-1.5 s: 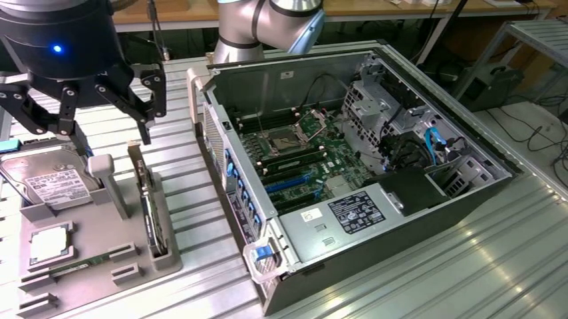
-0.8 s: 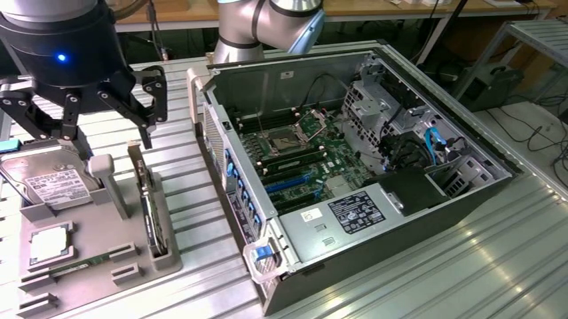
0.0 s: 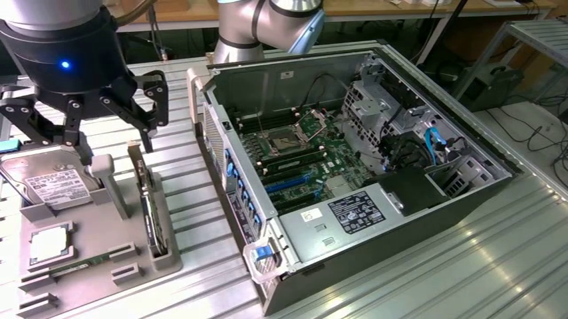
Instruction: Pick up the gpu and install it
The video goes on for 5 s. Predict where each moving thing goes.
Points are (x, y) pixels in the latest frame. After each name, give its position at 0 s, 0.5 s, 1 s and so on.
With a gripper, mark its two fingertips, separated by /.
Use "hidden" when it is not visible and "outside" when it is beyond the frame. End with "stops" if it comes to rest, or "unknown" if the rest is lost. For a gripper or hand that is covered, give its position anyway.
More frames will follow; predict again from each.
gripper: (147, 149)/(92, 160) (147, 150)/(92, 161) (147, 151)/(93, 163) (148, 153)/(94, 166) (149, 158)/(97, 172) (152, 167)/(100, 181) (152, 170)/(102, 184) (153, 173)/(103, 187) (154, 175)/(104, 189) (155, 177)/(106, 192) (155, 179)/(107, 194)

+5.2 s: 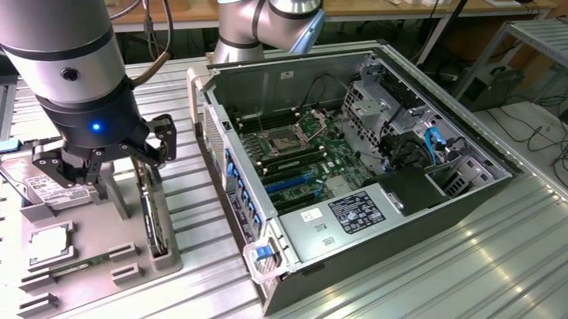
gripper: (156, 180)/(107, 194) (156, 181)/(108, 195) (157, 184)/(109, 198) (158, 187)/(111, 201) (159, 189)/(113, 204) (162, 191)/(116, 206) (162, 193)/(117, 207) (163, 195)/(118, 209) stops

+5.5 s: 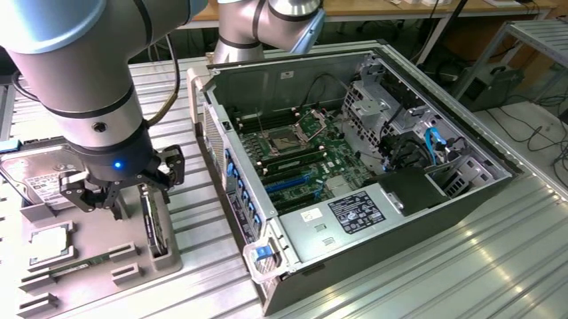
gripper: (165, 201)/(121, 215) (165, 202)/(122, 216) (165, 203)/(123, 217) (166, 204)/(123, 218) (167, 206)/(125, 220) (167, 209)/(126, 222) (168, 211)/(127, 225) (168, 212)/(128, 225) (166, 213)/(131, 225) stops

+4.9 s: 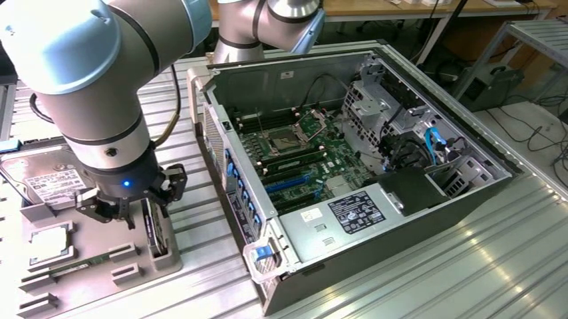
gripper: (164, 214)/(134, 224) (161, 216)/(138, 224) (162, 216)/(138, 224) (162, 216)/(139, 223) (159, 217)/(146, 222) (159, 217)/(147, 221) (159, 217)/(147, 221) (159, 217)/(147, 221) (157, 214)/(145, 218) (156, 211)/(144, 215) (155, 206)/(142, 210)

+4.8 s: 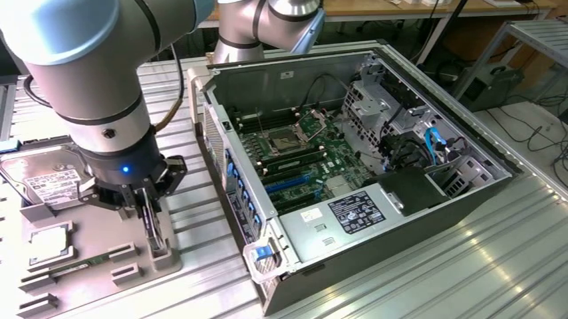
graphics card: (146, 200) (145, 197) (144, 195) (144, 195) (143, 194) (143, 193) (142, 192) stops
gripper: (156, 209)/(143, 213) (154, 204)/(141, 208) (154, 203)/(141, 207) (154, 203)/(141, 207) (154, 202)/(141, 206) (153, 200)/(140, 204) (152, 198)/(139, 202) stops

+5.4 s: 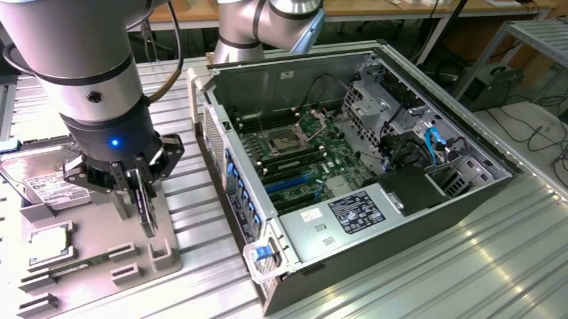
graphics card: (140, 187) (140, 185) (139, 184) (138, 182) (138, 181) (137, 180) (137, 178) stops
gripper: (151, 194)/(137, 198) (150, 192)/(136, 196) (150, 191)/(136, 195) (149, 189)/(135, 194) (149, 188)/(135, 192) (148, 186)/(134, 190) (147, 184)/(133, 188) stops

